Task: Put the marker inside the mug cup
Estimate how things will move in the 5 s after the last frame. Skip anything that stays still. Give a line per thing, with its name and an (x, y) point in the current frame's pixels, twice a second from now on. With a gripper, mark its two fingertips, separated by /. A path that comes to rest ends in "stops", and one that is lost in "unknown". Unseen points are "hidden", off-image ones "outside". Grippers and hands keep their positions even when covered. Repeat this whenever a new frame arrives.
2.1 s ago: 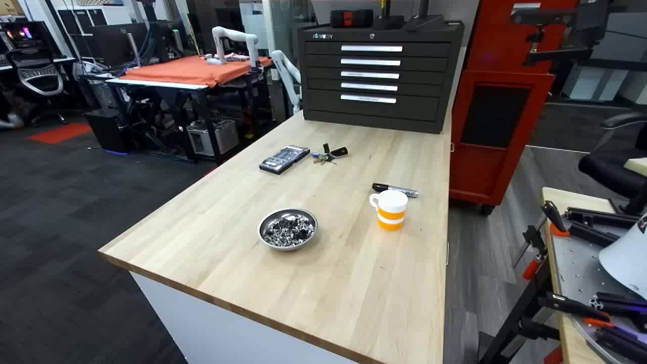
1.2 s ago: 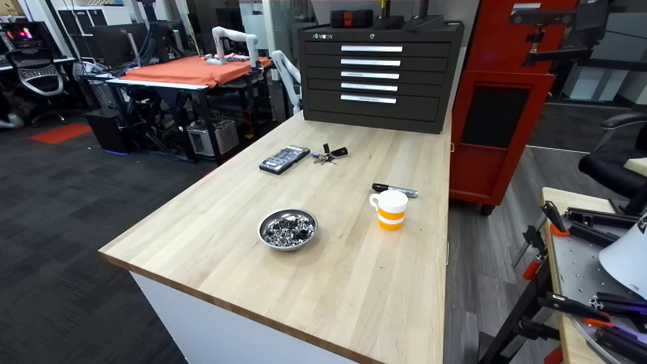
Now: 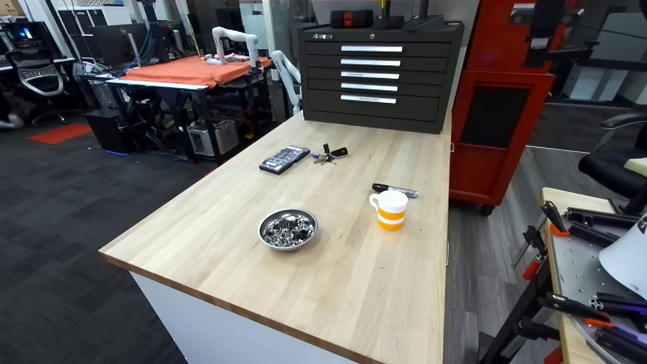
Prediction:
gripper: (536, 52)/(530, 65) (491, 73)/(483, 89) (477, 83)/(467, 99) (472, 86)/(463, 101) (456, 94)/(450, 108) (441, 113)/(439, 128) (430, 135)/(429, 151) (422, 148)/(420, 164) (421, 149)/(419, 165) (416, 152)/(414, 169) (413, 157)/(412, 174)

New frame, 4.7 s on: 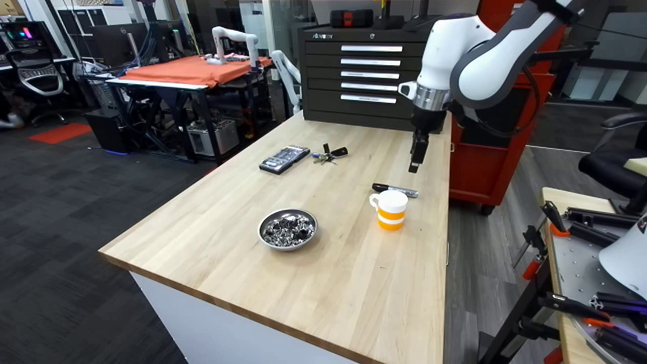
black and gray marker: (395, 190) (395, 190) (395, 190) (395, 190) (395, 190) (395, 190) (395, 190) (395, 191) (394, 190) (394, 175) (401, 157)
gripper: (413, 154)/(412, 171) (413, 160)/(412, 176) (408, 165)/(407, 180) (404, 173)/(403, 188) (405, 179)/(404, 193) (406, 184)/(406, 198) (407, 188)/(406, 198) (407, 193)/(406, 197) (406, 192)/(406, 195) (406, 178)/(405, 181) (412, 159)/(413, 162)

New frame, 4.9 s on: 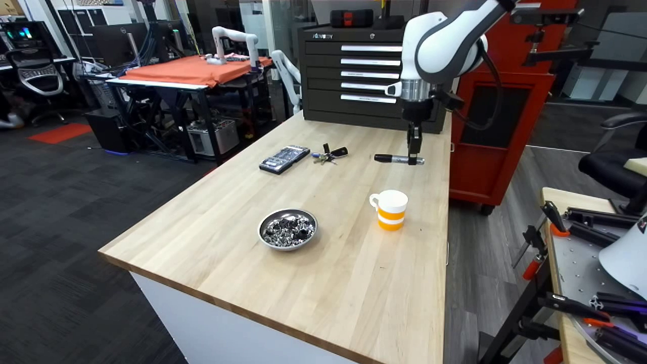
black and gray marker: (399, 159) (410, 150) (413, 153) (413, 157) (409, 160) (406, 166) (405, 170) (405, 170) (402, 175) (401, 180) (401, 186)
gripper: (411, 161)/(412, 164) (423, 148)/(425, 150) (425, 146)/(429, 148) (422, 149)/(428, 150) (415, 148)/(422, 149) (408, 154)/(415, 154) (409, 158)/(415, 158) (404, 156)/(411, 155) (401, 161)/(408, 160) (401, 167)/(408, 166) (398, 173)/(405, 171)

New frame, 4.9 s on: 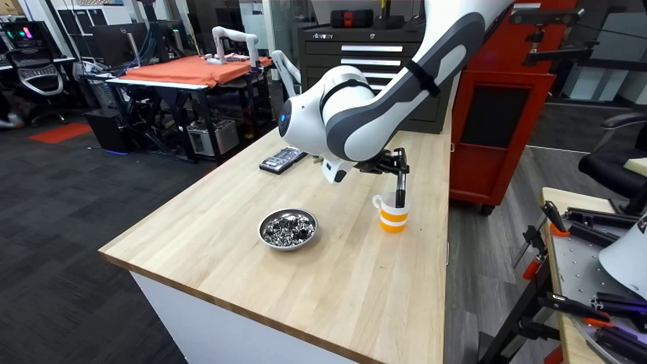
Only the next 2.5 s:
black and gray marker: (401, 184) (399, 190) (397, 196) stops
gripper: (399, 172)/(406, 170) (393, 176)/(406, 173) (381, 175)/(407, 168) (384, 167)/(410, 161) (374, 152)/(398, 150) (364, 146)/(383, 154)

